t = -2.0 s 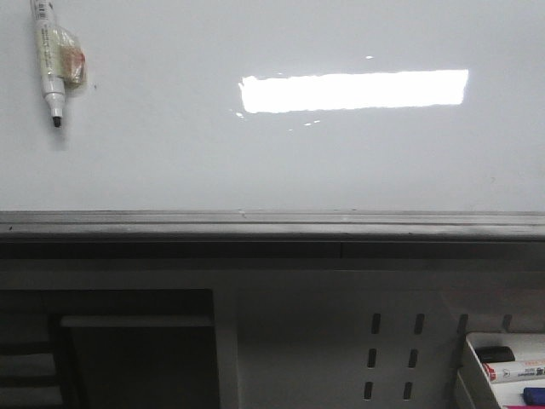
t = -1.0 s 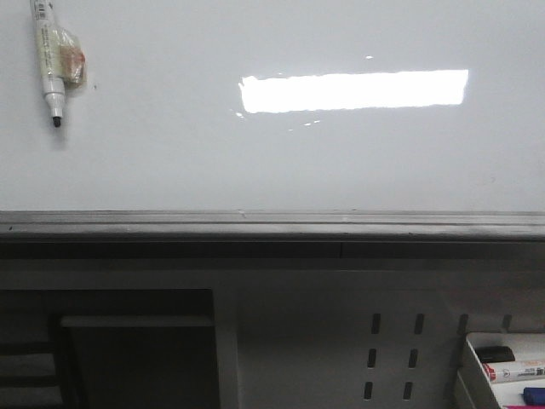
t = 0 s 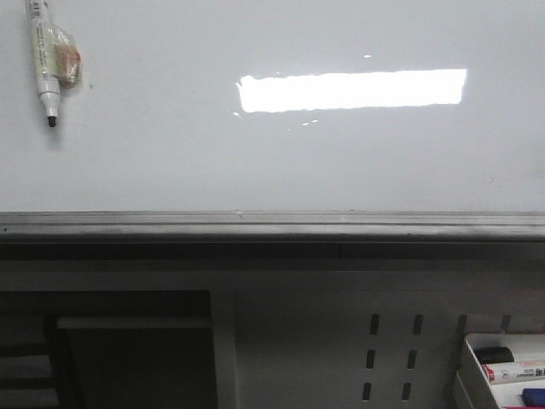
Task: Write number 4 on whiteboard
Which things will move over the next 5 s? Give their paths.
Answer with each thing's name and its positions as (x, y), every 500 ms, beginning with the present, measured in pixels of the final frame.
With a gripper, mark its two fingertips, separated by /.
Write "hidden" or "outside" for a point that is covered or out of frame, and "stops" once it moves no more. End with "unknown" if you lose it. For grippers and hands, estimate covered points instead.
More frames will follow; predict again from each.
white marker with taped red magnet: (52, 53) (52, 53) (52, 53) (52, 53) (53, 54) (59, 29) (123, 31) (239, 102) (250, 97) (257, 94) (255, 95)
left gripper: outside outside outside (67, 46)/(16, 72) (72, 66)/(43, 82) (79, 44)/(62, 52) (134, 67)/(117, 65) (227, 174)/(208, 159) (239, 165)/(219, 151) (245, 158)/(226, 145) (227, 138)/(205, 124)
right gripper: outside outside outside outside outside (531, 58)/(540, 85) (478, 30)/(488, 56) (367, 1)/(391, 16) (269, 17)/(321, 63) (242, 44)/(292, 80) (262, 64)/(294, 83)

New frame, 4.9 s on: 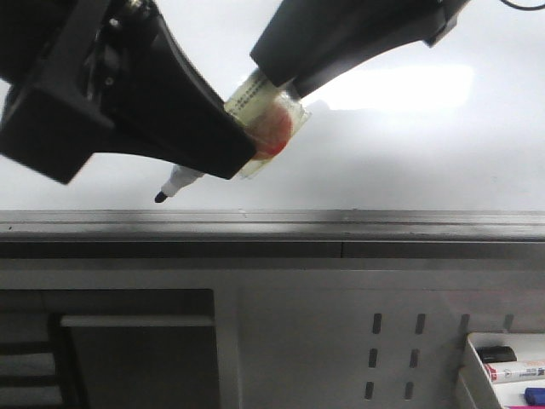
white marker with taped red magnet: (258, 100) (243, 75) (288, 1) (257, 9) (215, 65) (289, 43) (269, 47) (243, 52) (220, 42) (198, 29) (202, 31)
left gripper: (244, 164)/(225, 151) (163, 32)/(128, 17) outside outside outside outside outside outside (181, 51)/(153, 53) (186, 66)/(158, 60) (186, 74)/(162, 65)
right gripper: (263, 70)/(295, 89) (259, 39)/(291, 61) outside outside (210, 55)/(237, 62) (299, 19)/(324, 28) (277, 23)/(303, 33) (255, 26)/(282, 40) (239, 13)/(268, 30) (225, 2)/(258, 12) (231, 0)/(264, 11)

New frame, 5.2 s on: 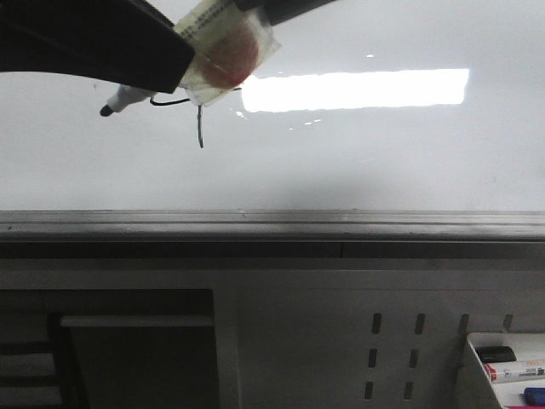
white marker with taped red magnet: (209, 36) (188, 21) (138, 25) (79, 50) (67, 54) stops
left gripper: (184, 72)/(162, 65) (170, 56)/(150, 51) (139, 34)/(119, 49) (101, 23)/(82, 65) outside outside outside outside outside outside outside
right gripper: (236, 0)/(268, 15) (270, 0)/(306, 8) outside outside outside outside outside outside outside outside outside

